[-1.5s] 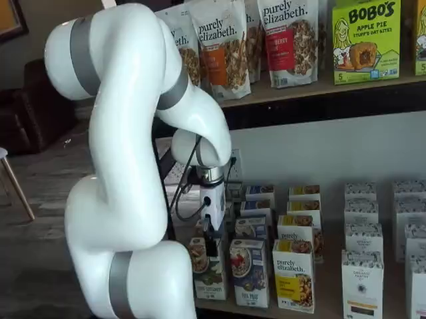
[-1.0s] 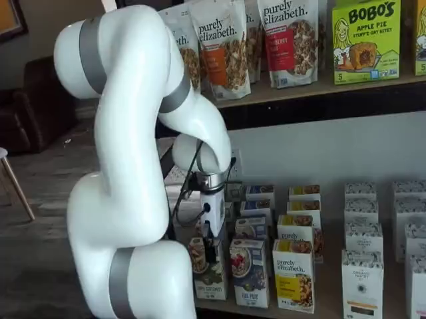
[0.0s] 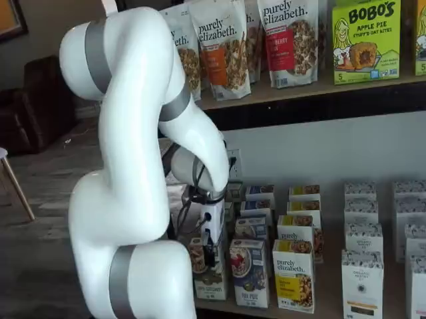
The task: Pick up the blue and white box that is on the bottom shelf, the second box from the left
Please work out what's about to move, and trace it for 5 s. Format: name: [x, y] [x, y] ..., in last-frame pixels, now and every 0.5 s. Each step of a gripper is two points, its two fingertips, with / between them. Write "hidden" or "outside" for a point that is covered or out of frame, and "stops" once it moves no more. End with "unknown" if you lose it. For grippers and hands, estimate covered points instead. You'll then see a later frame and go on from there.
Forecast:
gripper: [211, 263]/[218, 240] [210, 265]/[217, 242] [221, 270]/[228, 246] [225, 274]/[231, 250] [227, 276]/[233, 251] [229, 273]/[234, 248] [232, 270]/[237, 245] [234, 266]/[239, 243] [235, 261]/[240, 238] [236, 258]/[241, 236] [239, 256]/[243, 234]

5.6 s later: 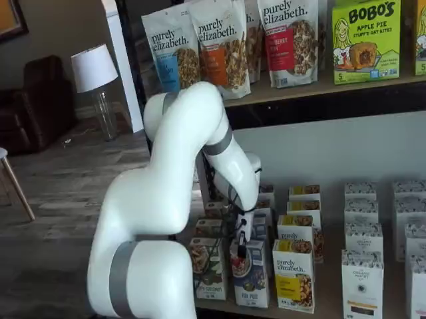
blue and white Flax Plus box: [250, 273] [250, 273] [250, 273] [250, 274] [250, 275] [250, 275] [249, 276] [249, 276] [248, 277] [246, 278] [243, 280]
gripper: [242, 255]/[246, 233] [243, 258]/[247, 238] [243, 262]/[247, 242] [244, 264]/[248, 244] [245, 265]/[249, 249] [245, 265]/[248, 249] [244, 265]/[248, 249] [245, 263]/[247, 253] [245, 264]/[247, 254] [242, 265]/[244, 254] [239, 265]/[241, 254]

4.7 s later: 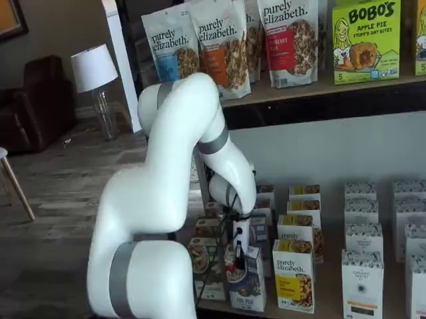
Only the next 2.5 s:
blue and white Flax Plus box: [245, 278] [242, 281] [237, 282] [233, 282] [227, 276] [222, 270]
gripper: [241, 265]/[243, 254] [237, 267]/[239, 255] [232, 268]/[235, 256] [228, 267]/[231, 256] [223, 263]/[226, 252] [216, 253]/[220, 241]

